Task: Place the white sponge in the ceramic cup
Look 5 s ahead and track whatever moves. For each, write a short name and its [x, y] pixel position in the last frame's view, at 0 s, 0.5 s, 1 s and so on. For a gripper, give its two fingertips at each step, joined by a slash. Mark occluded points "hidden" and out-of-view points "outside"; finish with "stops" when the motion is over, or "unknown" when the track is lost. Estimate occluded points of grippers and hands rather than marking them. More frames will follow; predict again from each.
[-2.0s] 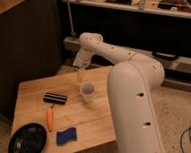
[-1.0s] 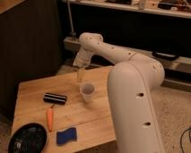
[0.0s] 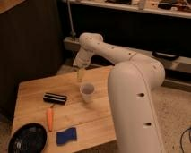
robot's right gripper: [78, 80]/[73, 66] [79, 88]/[74, 70] [77, 101]/[71, 81] [81, 119]/[77, 97] [84, 133]/[80, 109] [81, 133]/[77, 112] [80, 135]/[76, 113] [78, 135]/[73, 114] [74, 139]/[68, 117] [75, 144]/[68, 121] [73, 146]/[67, 123]

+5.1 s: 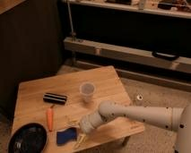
blue and white sponge: [67, 137] [67, 137] [67, 137] [67, 137] [67, 137] [67, 138] [66, 135] [67, 123] [76, 103] [85, 91] [90, 88]
robot's right gripper: [73, 146]/[66, 123] [72, 148]/[67, 124] [72, 147]/[68, 123] [73, 146]/[69, 123] [71, 143]/[68, 126] [70, 139]/[68, 129] [70, 136]/[68, 126] [72, 123]/[69, 113] [82, 100]/[79, 91] [91, 89]/[88, 80] [96, 85]/[93, 77]

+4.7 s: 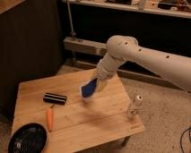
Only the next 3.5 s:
blue and white sponge: [89, 89] [90, 87] [90, 85] [89, 86] [89, 88] [88, 89] [88, 91] [87, 93]
robot's right gripper: [94, 88]/[91, 79] [97, 84]/[94, 76] [95, 84]/[93, 77] [92, 83]/[90, 76] [94, 85]/[92, 79] [94, 89]/[91, 78] [92, 92]/[88, 76] [93, 94]/[88, 78]

